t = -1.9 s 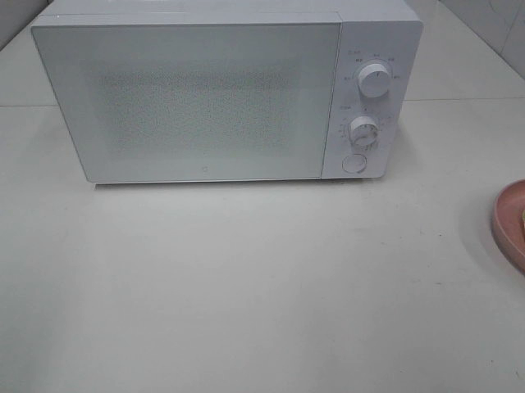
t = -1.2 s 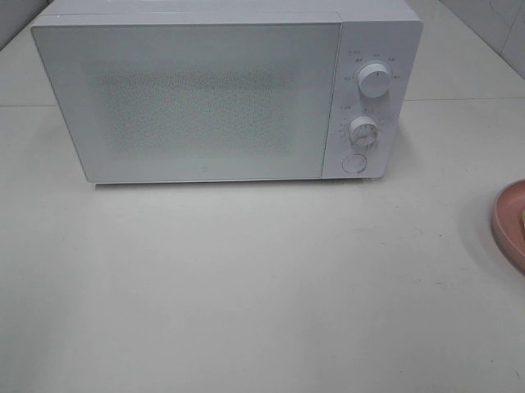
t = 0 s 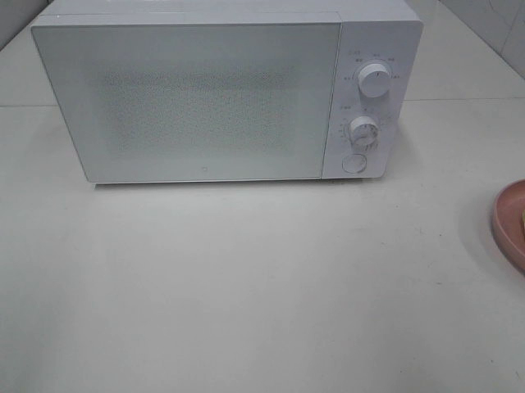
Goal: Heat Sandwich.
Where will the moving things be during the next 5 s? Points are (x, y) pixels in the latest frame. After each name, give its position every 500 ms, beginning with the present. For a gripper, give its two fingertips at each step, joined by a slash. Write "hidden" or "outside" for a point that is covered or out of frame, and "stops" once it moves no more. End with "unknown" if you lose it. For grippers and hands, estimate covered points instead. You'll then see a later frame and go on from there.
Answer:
black robot gripper: outside outside (474, 90)/(479, 79) (451, 106)/(457, 97) (413, 134)/(420, 126) (372, 167)/(381, 161) (373, 176)/(381, 170) (378, 168)/(385, 154) (390, 202)/(393, 179) (396, 205)/(396, 198) (391, 190)/(391, 183)

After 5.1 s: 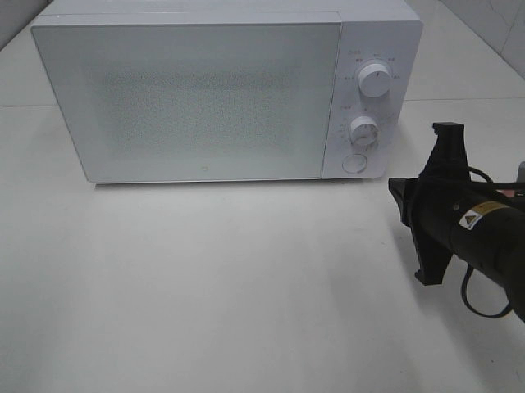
white microwave door: (195, 102) (195, 102) (195, 102) (195, 102) (184, 119) (165, 148) (134, 172) (122, 179) stops
black robot gripper: (390, 187)/(390, 180) (359, 179)/(360, 174) (352, 173)/(353, 168) (349, 168)/(350, 163) (347, 166)/(349, 161) (346, 166)/(347, 161) (345, 165)/(347, 160) (345, 165)/(347, 160) (350, 173)/(351, 168) (357, 187)/(357, 182) (369, 209)/(369, 204)

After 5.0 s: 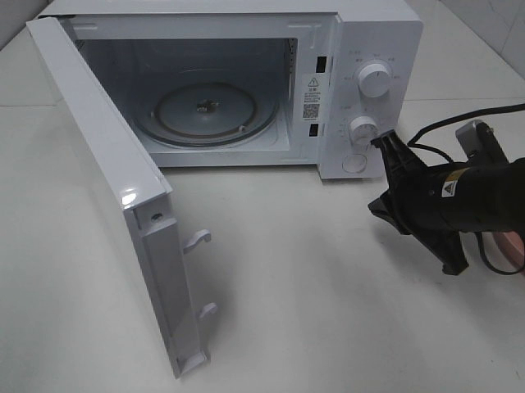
black robot gripper: (369, 209)/(369, 204) (412, 236)/(420, 226) (461, 242)/(474, 234) (494, 227)/(510, 216) (491, 235)/(523, 222) (474, 254)/(523, 237) (482, 261)/(520, 247) (505, 259)/(515, 251) (508, 261)/(516, 253) (507, 264)/(515, 256) (510, 266)/(517, 257)

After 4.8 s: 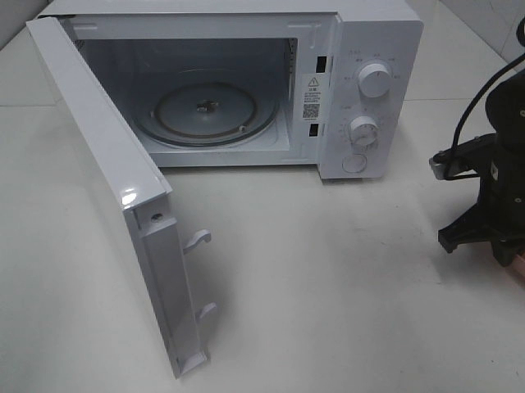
pink plate with sandwich: (517, 225) hidden hidden (518, 223) (506, 233) (480, 234) (442, 223) (397, 209) (352, 196) (323, 192) (286, 181)
black robot gripper: (502, 265)/(511, 257) (523, 266)/(523, 258) (523, 264)/(523, 255) (520, 265)/(523, 255) (501, 270)/(505, 257) (473, 265)/(476, 252) (445, 251)/(448, 238) (416, 236)/(419, 222) (387, 220)/(390, 207) (372, 218)/(376, 205) (334, 203)/(338, 191)

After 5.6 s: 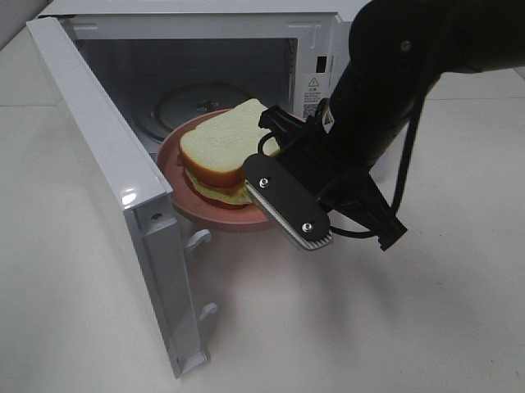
pink plate with sandwich: (240, 166) (218, 147) (204, 136) (200, 130) (201, 121) (205, 114) (208, 109) stops
black robot gripper: (282, 180)/(285, 169) (255, 159)/(258, 148) (238, 148)/(241, 138) (229, 143)/(233, 133) (226, 137)/(229, 128) (227, 131)/(230, 122) (230, 129)/(233, 120) (231, 138)/(234, 111) (234, 151)/(237, 104) (250, 166)/(255, 112) (275, 188)/(281, 130)

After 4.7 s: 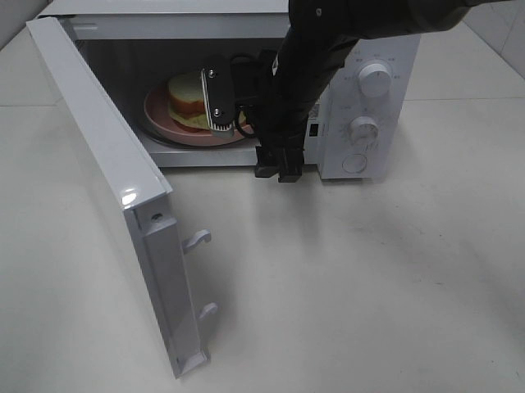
black robot gripper: (258, 173)/(262, 116) (287, 198)/(294, 138) (323, 231)/(334, 166) (358, 264)/(373, 193) (395, 261)/(433, 197) (459, 272)/(507, 207) outside outside outside outside outside

